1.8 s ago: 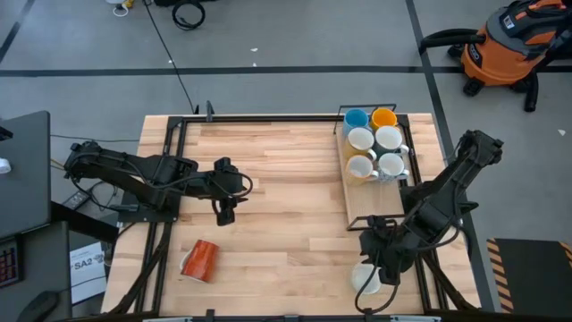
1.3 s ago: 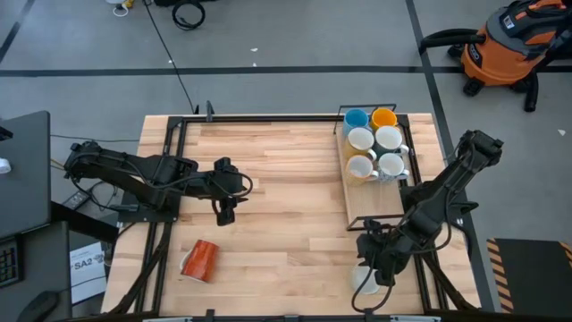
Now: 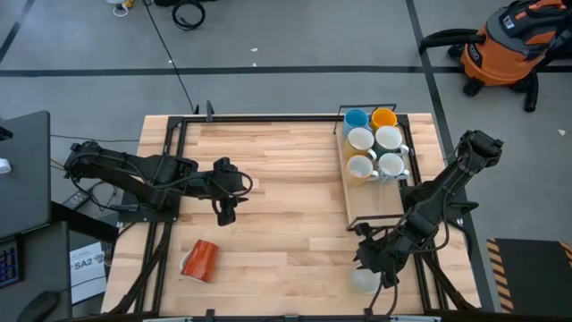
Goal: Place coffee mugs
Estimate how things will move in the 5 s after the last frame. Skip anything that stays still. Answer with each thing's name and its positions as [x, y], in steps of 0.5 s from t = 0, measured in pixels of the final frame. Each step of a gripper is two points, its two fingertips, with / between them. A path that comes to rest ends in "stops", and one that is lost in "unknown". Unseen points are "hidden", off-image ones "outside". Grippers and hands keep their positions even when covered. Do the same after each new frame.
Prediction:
pale green mug: [366, 277] [366, 277] [365, 278] [363, 279] [358, 283] [346, 280] [345, 257] [361, 229] [376, 202] [386, 195] [388, 198]
robot's right gripper: [358, 269]/[354, 261] [358, 268]/[354, 261] [358, 266]/[356, 260] [357, 264]/[357, 262] [353, 270]/[352, 268] [339, 264]/[338, 262] [343, 232]/[343, 230] [359, 211]/[359, 209] [382, 178]/[382, 176] [391, 179]/[391, 177] [395, 183]/[395, 182]

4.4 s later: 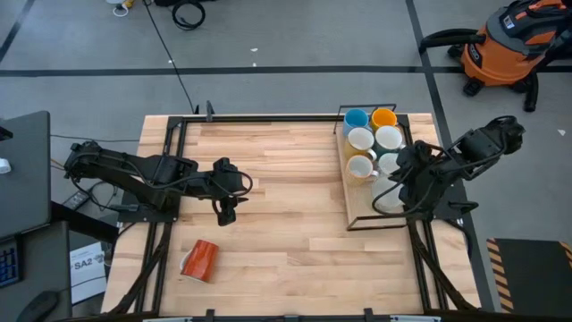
robot's left gripper: [247, 190]/[248, 199] [247, 190]/[248, 199] [247, 190]/[248, 199] [247, 191]/[248, 199] [247, 190]/[248, 199] [247, 190]/[248, 199] [247, 191]/[248, 199] [240, 219]/[240, 227] [207, 269]/[208, 277] [191, 293]/[197, 297] [200, 298]/[207, 301]
robot's right gripper: [390, 178]/[390, 176] [394, 182]/[394, 181] [397, 187]/[397, 185] [398, 187]/[399, 186] [399, 191]/[401, 189] [398, 192]/[402, 187] [398, 193]/[403, 187] [396, 191]/[401, 185] [390, 195]/[393, 189] [387, 196]/[390, 190] [385, 198]/[388, 192]

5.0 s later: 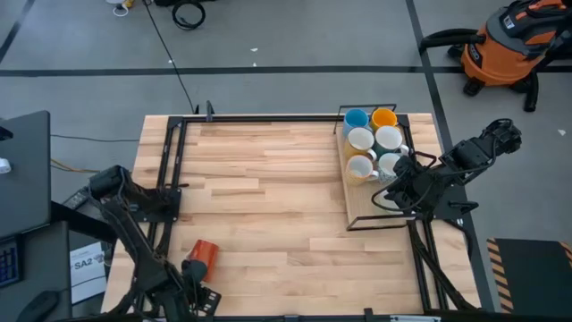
red-orange mug: [200, 261] [201, 260] [202, 257] [203, 254] [204, 250] [204, 245] stops
robot's left gripper: [200, 298]/[207, 301] [200, 286]/[207, 288] [207, 282]/[214, 285] [211, 280]/[218, 282] [210, 269]/[218, 272] [209, 263]/[216, 266] [213, 276]/[217, 282] [194, 255]/[196, 263] [188, 257]/[191, 265] [187, 252]/[190, 259] [193, 249]/[197, 256]

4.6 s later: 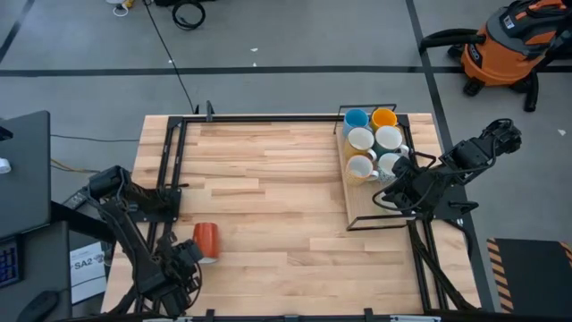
red-orange mug: [205, 243] [206, 241] [208, 238] [212, 236] [217, 234] [217, 234] [217, 234] [219, 231] [227, 236] [236, 233] [246, 212]
robot's left gripper: [187, 252]/[191, 259] [193, 247]/[197, 254] [194, 246]/[198, 253] [195, 247]/[196, 248] [198, 247]/[199, 247] [197, 250]/[199, 253] [195, 240]/[204, 248] [204, 233]/[211, 240] [211, 235]/[212, 236] [214, 247]/[215, 247] [235, 209]/[236, 209]

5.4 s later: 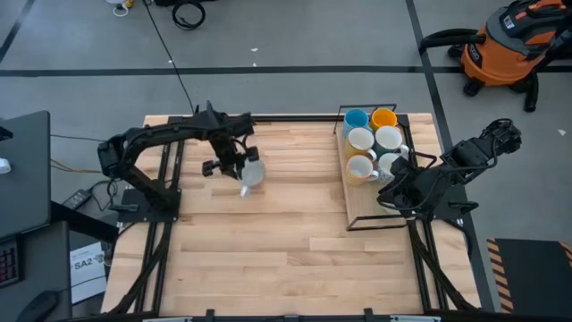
red-orange mug: [253, 174] [263, 171] stops
robot's left gripper: [240, 181]/[241, 181] [249, 177]/[251, 176] [253, 175]/[255, 174] [251, 174]/[258, 171] [246, 162]/[251, 161] [229, 175]/[228, 182] [233, 191]/[230, 199] [239, 189]/[237, 197] stops
robot's right gripper: [378, 200]/[379, 193] [372, 201]/[372, 194] [369, 204]/[369, 196] [368, 204]/[368, 196] [364, 206]/[363, 198] [331, 190]/[332, 183] [293, 160]/[297, 154] [271, 148]/[277, 144] [269, 154]/[276, 150] [272, 158]/[279, 155] [270, 171]/[277, 169]

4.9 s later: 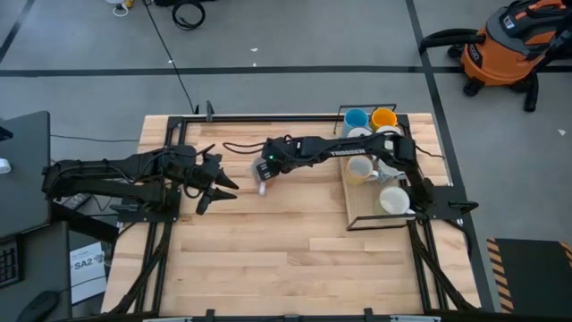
red-orange mug: [264, 172] [265, 178] [284, 182] [334, 182] [351, 182] [356, 189] [360, 196] stops
robot's right gripper: [269, 170]/[276, 167] [273, 172]/[275, 171] [287, 173]/[288, 172] [334, 171]/[335, 169] [354, 174]/[355, 172] [362, 182]/[363, 180] [363, 187]/[364, 185] stops

